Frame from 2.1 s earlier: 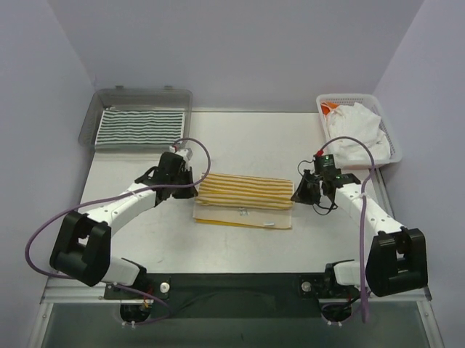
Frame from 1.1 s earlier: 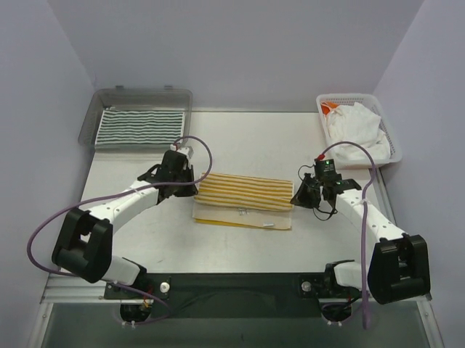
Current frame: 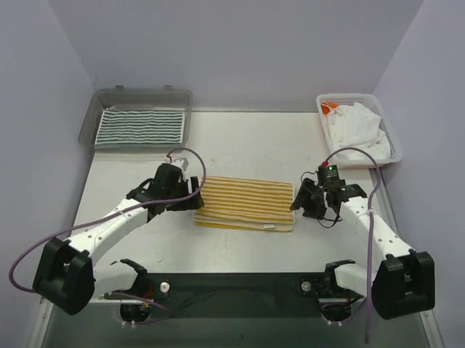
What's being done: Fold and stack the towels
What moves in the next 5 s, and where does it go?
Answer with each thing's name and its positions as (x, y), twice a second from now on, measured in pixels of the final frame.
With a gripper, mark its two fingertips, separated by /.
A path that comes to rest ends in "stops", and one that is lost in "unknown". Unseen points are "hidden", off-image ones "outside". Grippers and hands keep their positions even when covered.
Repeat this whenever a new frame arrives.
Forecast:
yellow striped towel: (244, 204) (244, 205) (245, 207) (247, 209) (250, 210) (251, 211) (251, 211) (251, 211) (250, 211) (259, 208) (255, 209)
robot's left gripper: (184, 205)/(203, 203) (204, 201)/(218, 200) (202, 224)/(211, 222) (197, 208)/(210, 205) (200, 229)/(207, 226) (187, 209)/(202, 203) (143, 212)/(164, 200) (140, 214)/(161, 201) (143, 215)/(164, 203) (175, 215)/(192, 203) (198, 215)/(213, 201)
robot's right gripper: (291, 209)/(301, 212) (282, 206)/(285, 207) (287, 224)/(289, 225) (274, 208)/(277, 209) (286, 222)/(289, 224) (257, 203)/(273, 199) (207, 236)/(215, 219) (202, 242)/(206, 227) (203, 232)/(203, 231) (215, 215)/(216, 214) (212, 216)/(212, 215)

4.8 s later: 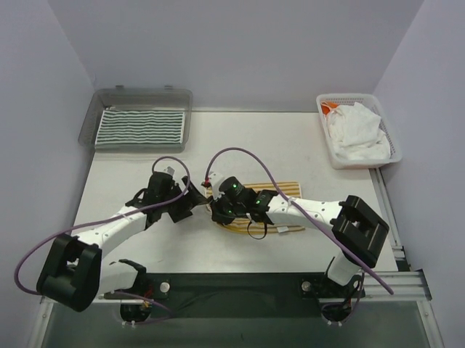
yellow striped towel: (256, 209) (255, 209) (252, 210) (239, 192) (222, 164) (198, 131) (169, 113) (159, 114) (144, 123) (138, 126) (137, 126)
robot's left gripper: (192, 213)/(208, 200) (206, 212)/(220, 198) (213, 210)/(214, 210) (211, 189)/(212, 189) (199, 144)/(200, 144) (173, 110)/(174, 110) (139, 96)/(140, 96) (123, 103)/(124, 103) (115, 108)/(116, 107) (96, 117)/(117, 109) (91, 102)/(116, 96)
robot's right gripper: (213, 216)/(213, 216) (212, 216)/(212, 216) (211, 217)/(212, 216) (222, 219)/(237, 206) (237, 219)/(254, 209) (238, 222)/(254, 212) (238, 219)/(254, 209) (234, 219)/(250, 209) (233, 220)/(248, 210) (233, 221)/(248, 211) (237, 212)/(255, 201)

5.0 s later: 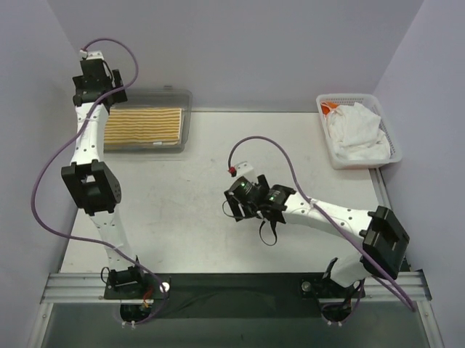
white towel: (356, 127) (356, 127) (356, 128) (354, 126) (351, 121) (348, 116) (273, 146) (249, 212) (247, 216) (245, 216) (241, 213)
robot's left gripper: (93, 102)/(118, 96) (145, 152)/(171, 151) (156, 205)/(179, 205) (156, 204)/(180, 203) (157, 204)/(180, 204) (157, 204)/(180, 203) (156, 202)/(180, 202) (155, 200)/(179, 199) (177, 192)/(200, 192) (187, 195)/(200, 196) (168, 199)/(168, 199)
robot's right gripper: (239, 209)/(257, 199) (317, 132)/(343, 137) (342, 136)/(361, 143) (349, 140)/(357, 143) (362, 132)/(362, 132) (344, 67)/(344, 67) (279, 102)/(279, 102) (219, 257)/(225, 244) (295, 193)/(313, 195) (306, 203)/(321, 211) (310, 198)/(310, 198)

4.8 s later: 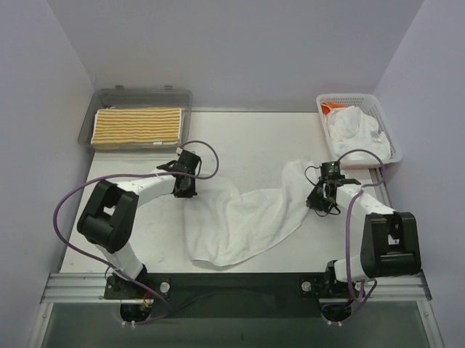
white towel: (244, 217) (236, 207) (239, 215) (241, 218) (242, 216) (243, 201) (244, 195) (244, 195) (244, 195) (247, 189) (248, 187)
robot's left gripper: (187, 196)/(187, 196) (151, 199)/(151, 199) (145, 201)/(151, 199) (160, 181)/(181, 180) (179, 198)/(197, 199) (184, 205)/(203, 203) (177, 207)/(195, 205) (153, 218)/(174, 210) (129, 211)/(151, 199) stops
robot's right gripper: (308, 206)/(309, 206) (321, 181)/(321, 181) (326, 218)/(329, 221) (310, 206)/(322, 212) (282, 195)/(294, 198) (264, 146)/(276, 149) (254, 184)/(268, 183) (230, 230)/(241, 221) (198, 255)/(201, 242) (200, 240)/(200, 240) (210, 222)/(216, 214)

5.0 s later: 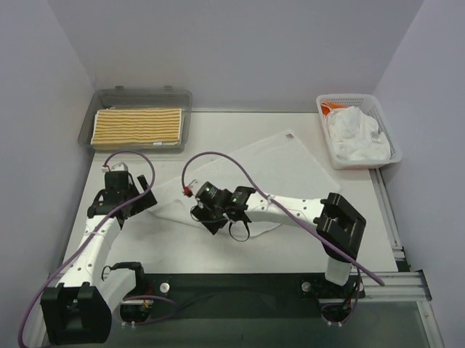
white towel: (248, 187) (248, 188) (247, 189) (248, 188) (248, 187) (248, 186) (248, 186) (243, 193) (238, 199) stops
robot's left gripper: (131, 211)/(154, 200) (132, 212)/(154, 200) (132, 213)/(155, 202) (133, 213)/(155, 202) (133, 213)/(156, 202) (134, 214)/(156, 203) (134, 214)/(156, 203) (134, 213)/(156, 203) (142, 212)/(165, 202) (188, 178)/(211, 178) (204, 168)/(220, 169)
robot's right gripper: (208, 225)/(214, 217) (200, 229)/(202, 216) (199, 223)/(199, 212) (200, 214)/(201, 213) (201, 206)/(203, 199) (202, 204)/(203, 199) (198, 200)/(198, 200) (182, 251)/(182, 249) (200, 246)/(205, 234) (293, 186)/(308, 189) (294, 190)/(305, 194)

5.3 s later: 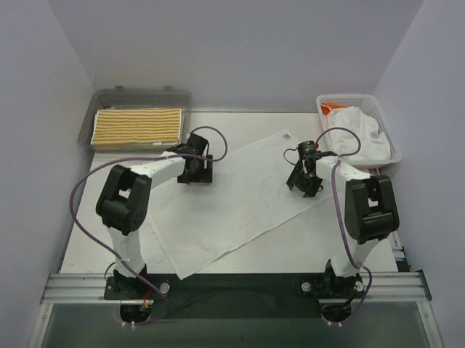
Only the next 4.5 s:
white towel: (235, 200) (236, 201) (236, 204) (235, 208) (235, 210) (235, 222) (235, 228) stops
robot's left gripper: (188, 181)/(208, 181) (168, 212)/(190, 209) (195, 246)/(217, 244) (208, 223)/(228, 224) (200, 197)/(216, 197) (201, 237)/(218, 239) (192, 168)/(213, 166) (197, 138)/(214, 139) (197, 142)/(214, 143) (199, 142)/(212, 142)
robot's right gripper: (292, 190)/(303, 194) (290, 187)/(301, 191) (270, 153)/(281, 156) (260, 153)/(272, 153) (262, 191)/(269, 191) (268, 208)/(276, 208) (284, 152)/(295, 152) (283, 145)/(291, 145) (284, 147)/(292, 148) (283, 144)/(288, 146)

